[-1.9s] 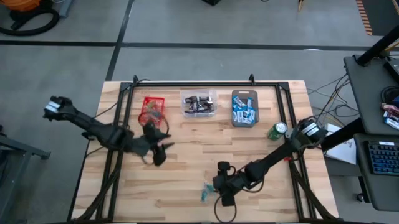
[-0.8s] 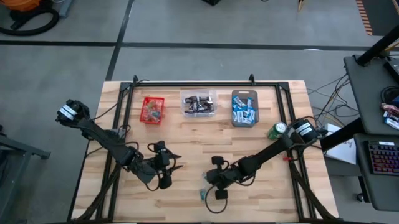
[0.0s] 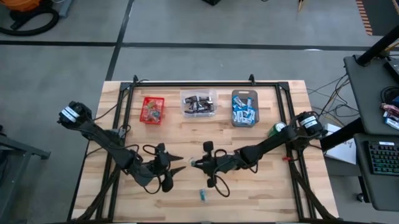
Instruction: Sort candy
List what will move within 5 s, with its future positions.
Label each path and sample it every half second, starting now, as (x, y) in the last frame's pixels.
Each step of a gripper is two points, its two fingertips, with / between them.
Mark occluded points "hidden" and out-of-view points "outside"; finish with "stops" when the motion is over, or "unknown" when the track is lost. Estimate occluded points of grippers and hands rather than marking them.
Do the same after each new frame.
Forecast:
teal wrapped candy: (193, 162) (193, 164) (192, 162) (191, 161) hidden hidden hidden hidden hidden hidden (154, 113)
robot's left gripper: (183, 160)/(185, 167) (190, 156)/(192, 163) (193, 159)/(194, 165) (194, 158)/(194, 158) (186, 139)/(186, 139) (157, 106)/(157, 106) (151, 106)/(153, 108) (155, 105)/(160, 110) (163, 110)/(167, 116) (165, 121)/(169, 128) (166, 131)/(169, 138)
robot's right gripper: (192, 164)/(192, 164) (192, 166)/(192, 166) (192, 165)/(192, 165) (192, 165)/(191, 162) (199, 156)/(200, 146) (205, 149)/(206, 140) (206, 136)/(208, 128) (200, 161)/(204, 156) (210, 188)/(217, 184) (204, 195)/(211, 190) (200, 196)/(205, 192)

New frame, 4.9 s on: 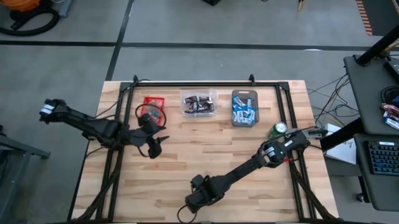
robot's left gripper: (166, 129)/(168, 136) (168, 150)/(167, 159) (174, 162)/(173, 171) (183, 160)/(183, 169) (186, 165)/(186, 171) (185, 171)/(185, 171) (186, 169)/(186, 170) (186, 165)/(186, 165) (187, 156)/(187, 156) (160, 113)/(160, 113) (150, 109)/(150, 109)
robot's right gripper: (199, 197)/(205, 193) (198, 187)/(198, 187) (192, 163)/(192, 163) (186, 164)/(186, 164) (186, 165)/(186, 165) (187, 170)/(187, 170) (188, 175)/(188, 170) (188, 174)/(189, 165) (194, 161)/(196, 152) (206, 151)/(208, 142) (212, 147)/(215, 139)

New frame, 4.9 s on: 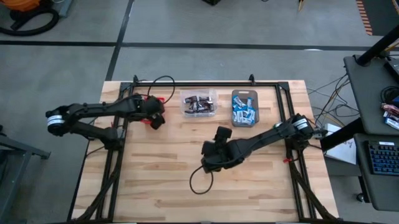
robot's left gripper: (151, 109)/(151, 109) (149, 108)/(152, 111) (146, 111)/(151, 117) (158, 132)/(158, 136) (156, 133)/(156, 133) (154, 134)/(154, 134) (157, 133)/(157, 133) stops
robot's right gripper: (211, 149)/(214, 140) (208, 144)/(209, 136) (213, 137)/(214, 128) (222, 137)/(222, 127) (239, 132)/(240, 123) (251, 132)/(252, 123) (250, 136)/(250, 127) stops

